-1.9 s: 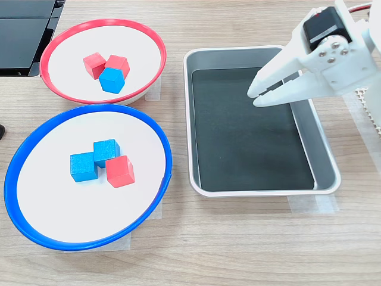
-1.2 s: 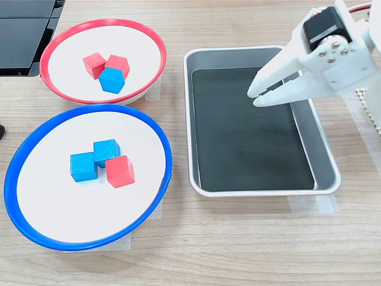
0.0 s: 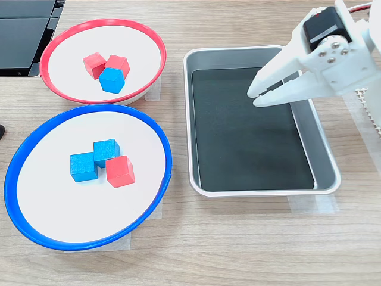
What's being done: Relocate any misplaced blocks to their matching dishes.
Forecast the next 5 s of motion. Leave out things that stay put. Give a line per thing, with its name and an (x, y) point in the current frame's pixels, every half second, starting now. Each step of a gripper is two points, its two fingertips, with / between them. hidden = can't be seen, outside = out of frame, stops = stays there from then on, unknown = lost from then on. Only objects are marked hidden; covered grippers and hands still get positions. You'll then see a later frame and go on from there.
white robot gripper: (249, 95)/(254, 104) (249, 95)/(254, 104) (243, 57)/(250, 66) (195, 18)/(206, 26) (133, 20)/(145, 26) (87, 45)/(117, 51) (90, 55)/(124, 61) (93, 64)/(130, 71) (95, 70)/(129, 77) (97, 75)/(127, 82) (99, 79)/(125, 86)

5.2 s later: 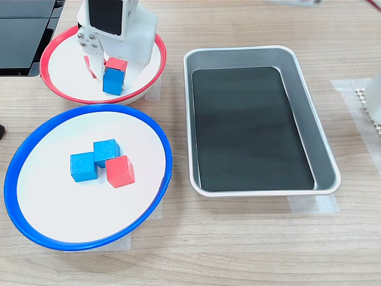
blue cube: (114, 82) (79, 71) (65, 163) (74, 182) (80, 193) stops
red cube: (120, 172) (120, 172) (120, 172) (120, 172) (120, 172) (120, 172) (120, 172) (120, 172) (120, 172) (121, 173) (115, 166)
white robot gripper: (100, 80)/(126, 88) (61, 70)/(95, 80) (43, 164)/(83, 165) (46, 178)/(89, 174) (60, 176)/(103, 169) (91, 150)/(131, 140) (98, 146)/(136, 136) (95, 162)/(133, 151) (98, 173)/(134, 161) (102, 177)/(134, 166) (94, 170)/(129, 158)

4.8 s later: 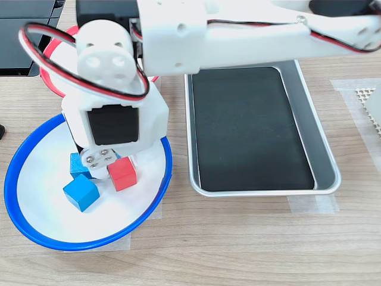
red cube: (122, 174) (104, 153) (95, 46) (107, 60) (104, 76) (100, 80) stops
white robot gripper: (103, 178)/(135, 166) (82, 157)/(120, 146) (76, 47)/(110, 44) (91, 60)/(122, 55) (88, 76)/(117, 72) (86, 74)/(113, 72) (149, 77)/(166, 78) (212, 79)/(219, 84) (228, 83)/(233, 91) (241, 92)/(247, 102) (246, 100)/(252, 109)

